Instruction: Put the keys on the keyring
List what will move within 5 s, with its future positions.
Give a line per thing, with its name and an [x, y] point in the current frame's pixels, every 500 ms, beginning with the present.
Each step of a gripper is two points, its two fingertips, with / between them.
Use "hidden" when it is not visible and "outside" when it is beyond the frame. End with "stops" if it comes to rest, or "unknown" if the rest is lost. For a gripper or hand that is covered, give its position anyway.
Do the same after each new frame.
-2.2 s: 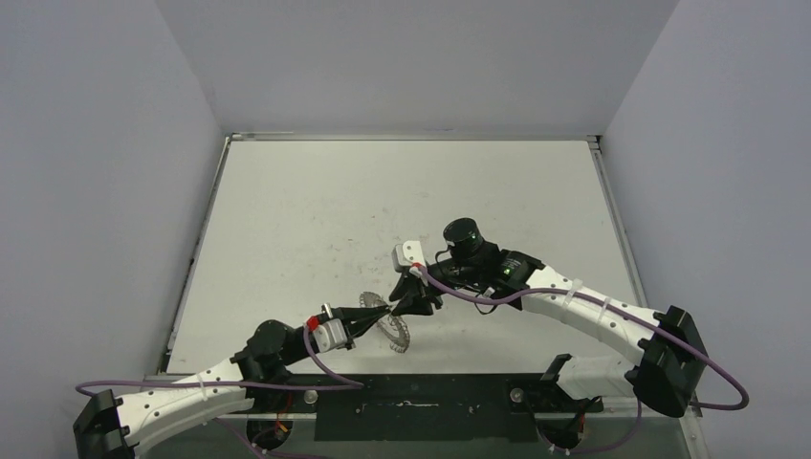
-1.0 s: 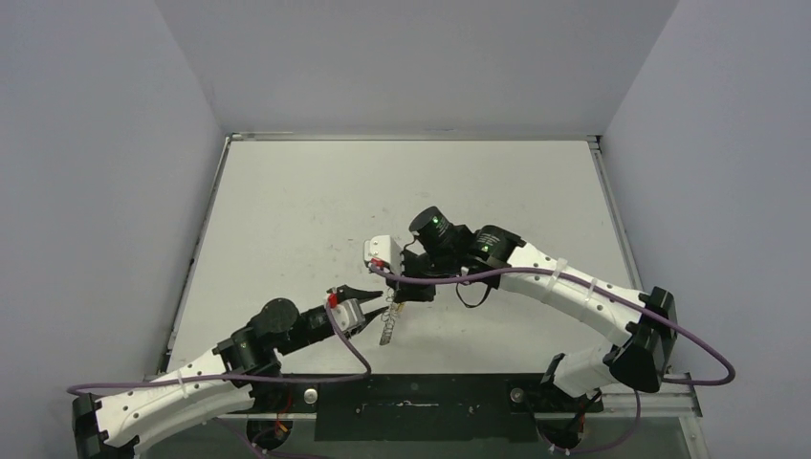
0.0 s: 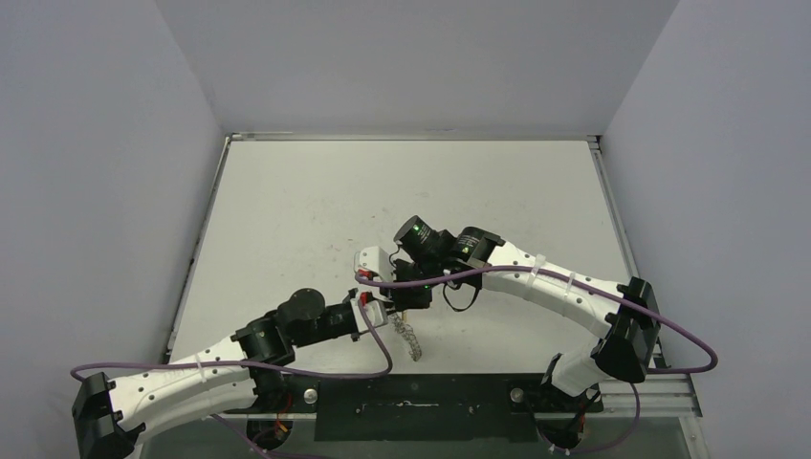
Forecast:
metal disc with small keyrings: [402, 330] [401, 328] [399, 326] [396, 324] [392, 323] stops
robot's right gripper: [397, 309]/[397, 305] [396, 309]/[396, 305] [398, 302]/[400, 278] [397, 313]/[398, 291] [397, 303]/[397, 301] [392, 304]/[392, 302] [391, 313]/[391, 305] [395, 311]/[395, 290] [392, 317]/[390, 299] stops

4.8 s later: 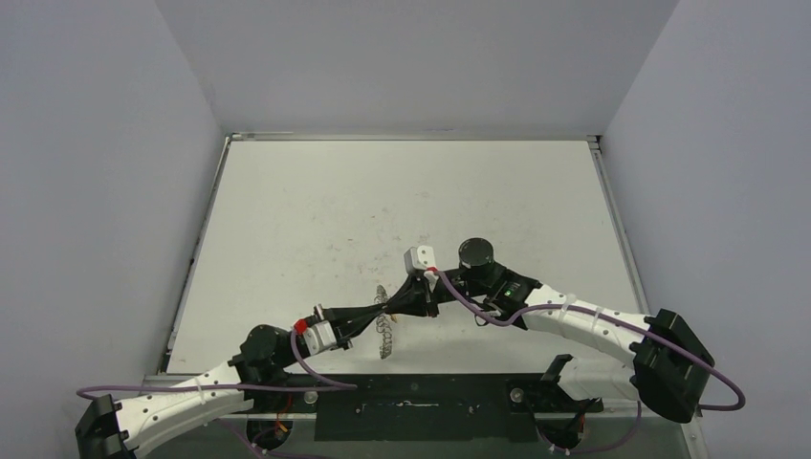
metal disc with small keyrings: [384, 322] [390, 315] [399, 334] [399, 333] [399, 331] [399, 330] [398, 325] [387, 328] [380, 333] [376, 331] [382, 323]
yellow-tagged key: [394, 318] [402, 306] hidden hidden hidden [413, 317] [409, 311] [407, 315] hidden hidden hidden
robot's left gripper: [385, 304]/[386, 307] [379, 296]/[385, 311] [384, 302]/[388, 318] [393, 305]/[396, 318] [399, 308]/[402, 320] [401, 309]/[402, 313] [395, 308]/[396, 311] [392, 309]/[393, 312] [389, 313]/[390, 316] [385, 309]/[386, 312] [390, 291]/[391, 294]
robot's right gripper: [385, 308]/[385, 305] [395, 298]/[395, 294] [400, 313]/[400, 310] [399, 314]/[399, 310] [399, 312]/[398, 308] [399, 310]/[399, 307] [399, 305]/[399, 302] [398, 305]/[398, 302] [403, 311]/[405, 301] [409, 300]/[416, 275] [431, 264]/[455, 236]

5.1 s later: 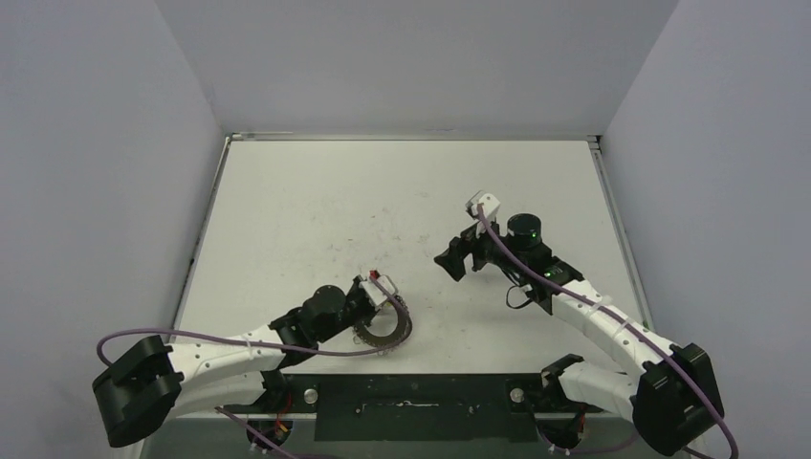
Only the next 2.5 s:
metal disc with small keyrings: [383, 322] [384, 307] [385, 298] stops
yellow-tagged key: hidden [387, 285] [388, 268] stops
robot's left gripper: [391, 287]/[392, 289] [368, 236]/[392, 254] [287, 228]/[327, 231] [264, 259]/[302, 260] [265, 245]/[302, 247] [257, 237]/[294, 235]
robot's right gripper: [435, 258]/[461, 233] [472, 237]/[506, 227] [507, 241]/[547, 239] [525, 255]/[566, 259] [525, 240]/[564, 242] [524, 227]/[562, 232]

